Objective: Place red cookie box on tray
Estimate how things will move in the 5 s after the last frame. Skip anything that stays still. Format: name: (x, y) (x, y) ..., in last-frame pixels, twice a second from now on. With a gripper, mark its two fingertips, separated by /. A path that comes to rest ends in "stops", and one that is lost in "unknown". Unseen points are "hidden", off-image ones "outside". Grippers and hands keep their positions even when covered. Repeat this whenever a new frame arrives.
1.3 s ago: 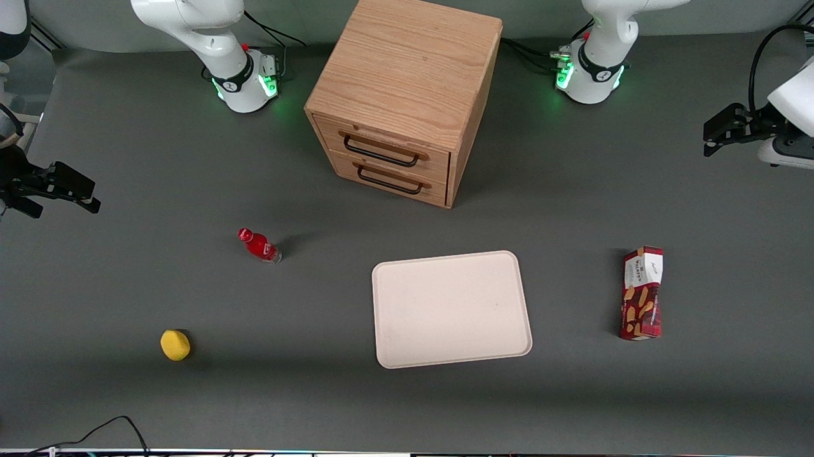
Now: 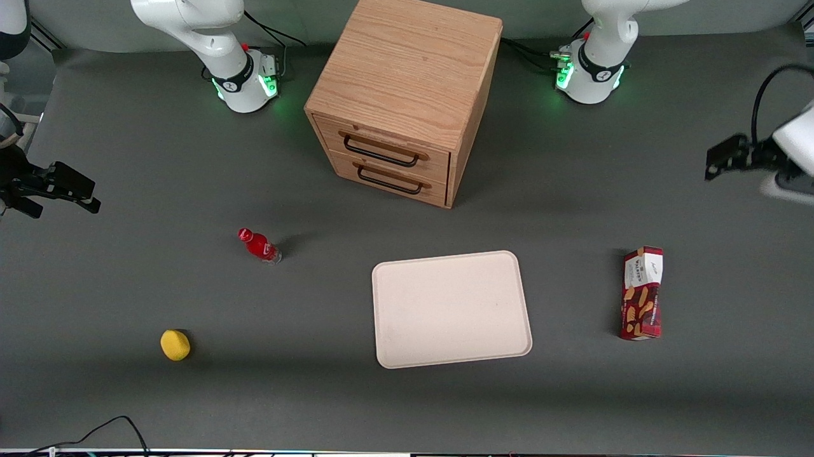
red cookie box: (642, 293) (642, 293) (642, 293) (642, 294) (646, 294) (650, 292) (614, 284) (574, 289) (534, 294) (502, 298) (502, 298)
gripper: (708, 176)/(766, 188) (670, 272)/(716, 283) (644, 307)/(684, 317) (631, 305)/(666, 315) (643, 309)/(650, 311) (654, 307)/(660, 308) (597, 296)/(605, 296) (520, 293)/(526, 292) (502, 310)/(507, 309) (500, 313)/(508, 312) (499, 314)/(535, 311)

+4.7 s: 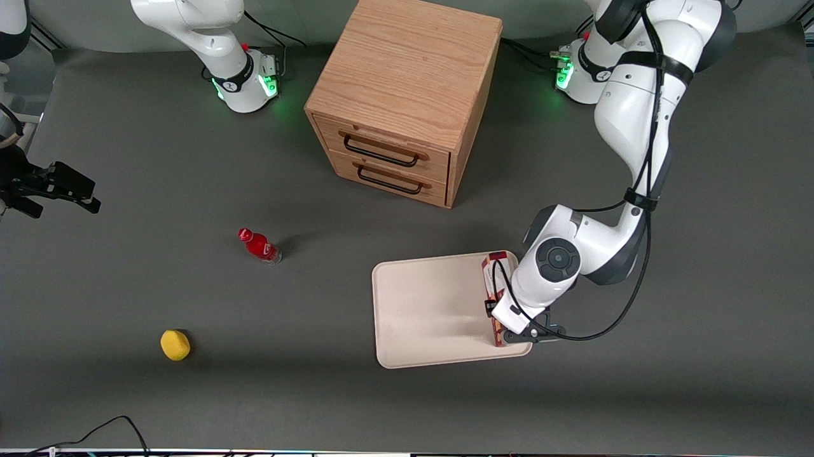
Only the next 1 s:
gripper: (497, 316)/(518, 314) (523, 299)/(566, 295) (637, 238)/(691, 241)

